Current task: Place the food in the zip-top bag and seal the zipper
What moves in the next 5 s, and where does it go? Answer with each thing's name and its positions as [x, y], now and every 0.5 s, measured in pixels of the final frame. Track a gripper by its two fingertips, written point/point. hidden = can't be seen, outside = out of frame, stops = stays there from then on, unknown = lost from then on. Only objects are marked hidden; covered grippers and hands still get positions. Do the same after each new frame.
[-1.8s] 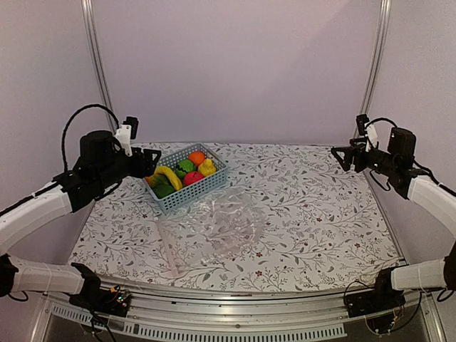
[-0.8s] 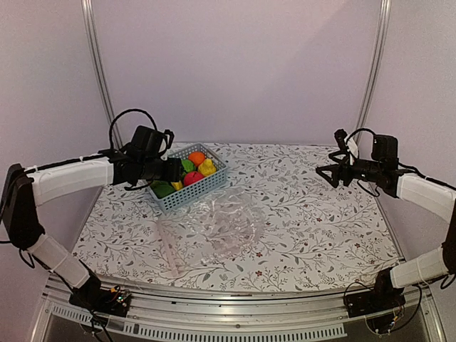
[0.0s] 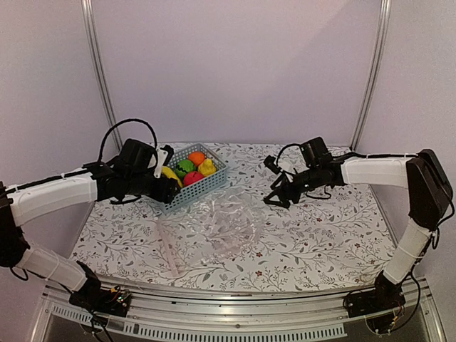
clear zip-top bag: [212, 229] [212, 229] [212, 229] [221, 225] [267, 202] [273, 199] [279, 197] stops
blue plastic basket: [184, 178] [184, 178] [184, 178] [184, 178] [184, 178] [184, 178] [184, 178] [185, 185] [186, 192] [188, 202] [189, 208]
yellow bananas: [170, 176] [170, 176] [170, 176] [170, 176] [170, 176] [170, 176] [170, 176] [173, 186] [177, 196] [181, 209] [181, 216]
yellow pear: [207, 167] [207, 167] [207, 167] [207, 167] [207, 167] [207, 167] [207, 167] [204, 170] [201, 173] [199, 180] [196, 185]
small green striped watermelon: [185, 168] [185, 168] [185, 168] [185, 168] [185, 168] [185, 168] [185, 168] [184, 176] [184, 184] [184, 194] [182, 200]
red apple: [194, 180] [194, 180] [194, 180] [194, 180] [194, 180] [194, 180] [194, 180] [198, 184] [203, 188] [207, 197] [206, 201]
orange: [197, 159] [197, 159] [197, 159] [197, 159] [197, 159] [197, 159] [197, 159] [190, 166] [183, 172] [178, 182] [175, 189]
orange-green mango: hidden hidden hidden hidden [156, 180] [156, 180] [156, 180] [163, 193] [169, 206] [175, 220] [177, 227]
dark green pepper: hidden hidden [164, 191] [164, 191] [164, 191] [164, 191] [164, 191] [177, 200] [190, 208] [200, 220] [204, 226]
robot's left gripper: [162, 183]/[180, 191] [149, 177]/[168, 182] [151, 179]/[168, 184] [153, 177]/[170, 182] [149, 142]/[169, 144] [160, 149]/[172, 152] [168, 152]/[175, 155] [170, 154]/[172, 155] [161, 171]/[162, 172] [161, 196]/[162, 196] [142, 186]/[161, 183]
robot's right gripper: [267, 200]/[273, 188] [245, 193]/[252, 183] [243, 206]/[249, 197] [246, 194]/[246, 194] [298, 171]/[298, 171] [310, 163]/[318, 158] [313, 166]/[320, 160] [312, 165]/[319, 159] [302, 170]/[308, 164] [273, 193]/[280, 184] [242, 198]/[251, 188]

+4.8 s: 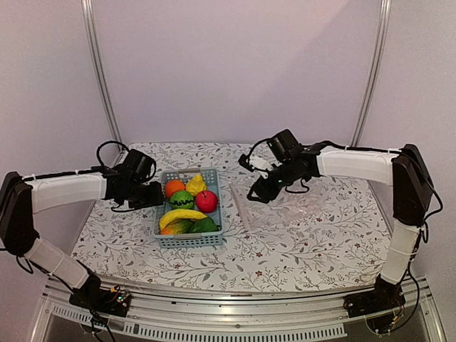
clear zip-top bag: [279, 197] [279, 197] [284, 202] [293, 196] [291, 169] [285, 163] [284, 164] [295, 161] [317, 144] [305, 148] [293, 162]
robot's left gripper: [150, 202]/[164, 199] [127, 171]/[147, 168] [119, 168]/[139, 164] [130, 164]/[148, 161] [197, 157]/[217, 155] [248, 162]/[265, 156] [260, 166]/[261, 166] [259, 162]/[269, 160] [235, 153]/[261, 157] [179, 193]/[195, 203] [168, 207]/[181, 217]
robot's right gripper: [250, 198]/[258, 187] [236, 202]/[246, 192] [238, 209]/[247, 201] [260, 200]/[261, 199] [278, 169]/[278, 169] [279, 162]/[279, 162] [288, 153]/[288, 153] [295, 150]/[295, 150] [325, 133]/[325, 133] [312, 138]/[312, 138] [299, 160]/[299, 160]

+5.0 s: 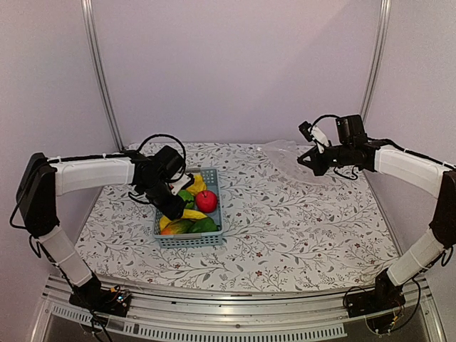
clear zip-top bag: [294, 162] [292, 163] [292, 163] [292, 163] [297, 160] [294, 158] [294, 161] [290, 163] [289, 167] [299, 170] [313, 152]
yellow bananas: [181, 216] [183, 214] [182, 205] [198, 182] [244, 164] [268, 176] [279, 178] [283, 170] [279, 169] [289, 180] [301, 166]
robot's left gripper: [168, 207]/[181, 217] [173, 214]/[177, 219] [170, 201]/[175, 206] [185, 181]/[191, 185] [231, 168]/[236, 169] [257, 185]/[262, 182] [269, 188]/[273, 184] [274, 179]/[276, 173] [268, 177]/[271, 162] [267, 166]/[274, 143] [239, 152]/[258, 141]
robot's right gripper: [299, 160]/[299, 160] [298, 162]/[298, 162] [298, 162]/[298, 162] [299, 161]/[299, 161] [302, 158]/[302, 158] [301, 153]/[301, 153] [300, 154]/[300, 154] [296, 154]/[296, 154] [294, 157]/[294, 157] [301, 154]/[301, 154] [322, 131]/[322, 131]

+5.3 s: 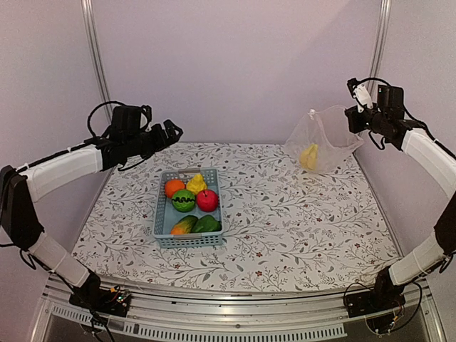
clear zip-top bag: [323, 140] [316, 154] [310, 164] [310, 165] [309, 167] [309, 167] [309, 167] [309, 168] [309, 168] [304, 168] [302, 171]
yellow bananas: [309, 157] [313, 165] [316, 171] [316, 171] [315, 171] [315, 172] [315, 172] [315, 172] [314, 172] [307, 177] [298, 183]
yellow pear: [196, 185] [196, 185] [196, 185] [196, 185] [196, 186] [197, 186] [196, 186] [204, 180] [229, 159] [254, 151] [283, 152]
robot's left gripper: [163, 145]/[184, 133] [143, 140]/[170, 139] [150, 151]/[175, 155] [179, 167]/[197, 172] [191, 173]/[206, 177] [191, 176]/[205, 180] [196, 178]/[203, 181] [194, 171]/[200, 173] [214, 141]/[221, 144] [250, 140]/[256, 144] [273, 136]/[279, 142]
robot's right gripper: [345, 112]/[345, 112] [321, 139]/[321, 139] [313, 150]/[313, 150] [312, 151]/[312, 151] [312, 152]/[312, 152] [312, 153]/[312, 153] [312, 153]/[312, 153] [312, 153]/[312, 153] [311, 154]/[311, 154] [308, 150]/[308, 150] [305, 151]/[305, 151]

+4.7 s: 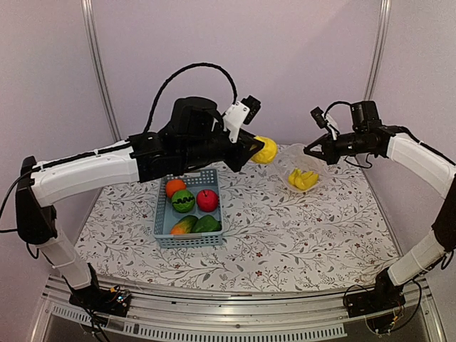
clear zip-top bag: [302, 168] [301, 173] [305, 174] [306, 164] [313, 148] [324, 143] [315, 164] stops
yellow bananas: [303, 179] [296, 185] [293, 185] [289, 181] [295, 169] [321, 152] [317, 169] [314, 172] stops
yellow pear: [262, 150] [293, 153] [303, 178] [304, 179] [312, 172] [330, 156] [324, 172] stops
robot's left gripper: [256, 141]/[262, 145] [285, 145]/[291, 151] [297, 160]/[308, 173] [286, 144]/[306, 165] [242, 146]/[266, 164] [198, 166]/[220, 176] [170, 185]/[192, 193] [168, 196]/[187, 202] [173, 193]/[194, 200] [174, 196]/[192, 203] [172, 193]/[188, 200]
robot's right gripper: [305, 151]/[305, 151] [305, 151]/[305, 151] [305, 143]/[305, 143] [305, 144]/[305, 144] [333, 106]/[333, 106] [327, 127]/[327, 127] [315, 150]/[315, 150] stops

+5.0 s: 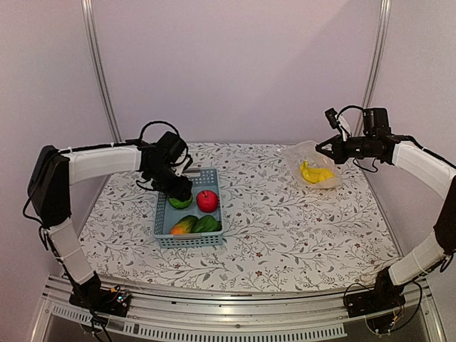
small green striped watermelon: [180, 197] [235, 156] [286, 155] [303, 159] [308, 183] [310, 179] stops
red apple: [207, 201] [207, 201] [207, 201] [207, 201] [207, 201] [207, 201] [207, 201] [208, 201] [205, 198] [232, 154] [284, 162]
robot's left gripper: [172, 191]/[189, 198] [223, 149]/[241, 159] [277, 146]/[293, 161] [293, 152]/[310, 167] [289, 147]/[311, 167] [245, 132]/[272, 153] [185, 180]/[209, 192] [186, 198]/[207, 207] [197, 195]/[211, 201] [216, 152]/[232, 162] [280, 157]/[294, 172]

